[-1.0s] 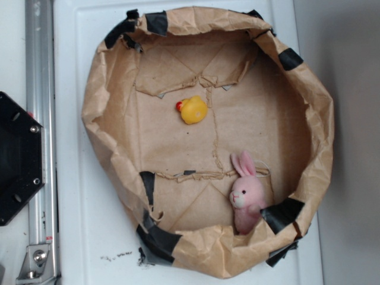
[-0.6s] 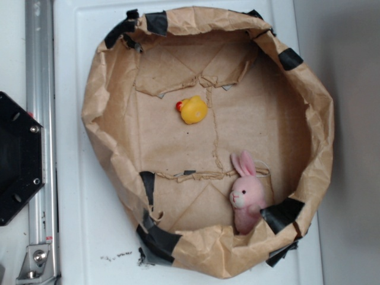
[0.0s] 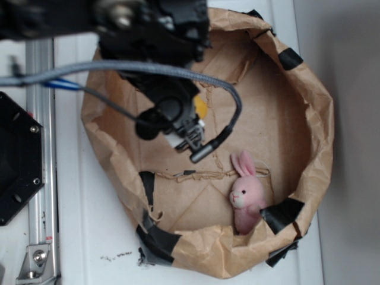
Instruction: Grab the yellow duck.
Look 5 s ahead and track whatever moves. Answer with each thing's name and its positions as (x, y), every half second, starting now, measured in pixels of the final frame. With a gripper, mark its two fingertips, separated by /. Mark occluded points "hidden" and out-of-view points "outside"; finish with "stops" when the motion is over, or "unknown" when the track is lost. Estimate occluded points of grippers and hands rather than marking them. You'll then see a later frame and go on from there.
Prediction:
yellow rubber duck: (192, 110) (192, 110) (192, 110) (192, 110) (188, 116) (179, 132) (169, 147) (169, 147) (169, 147) (159, 151) (155, 159)
robot's right gripper: (124, 77)/(165, 141) (163, 74)/(203, 116) (152, 69)/(191, 109) (151, 69)/(191, 109) (159, 60)/(200, 95) (162, 61)/(202, 95) (177, 99)/(212, 135) (182, 121)/(215, 160) (170, 115)/(203, 156) (172, 138)/(197, 173) (170, 152)/(185, 173)

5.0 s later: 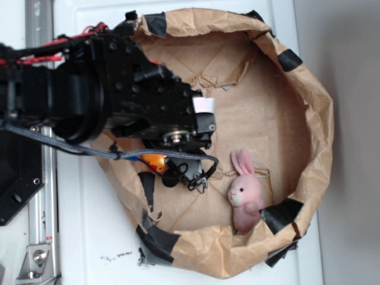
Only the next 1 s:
yellow rubber duck: (155, 159) (147, 158) hidden
robot's right gripper: (170, 152)/(185, 173) (165, 150)/(180, 171) (193, 118)/(209, 145)

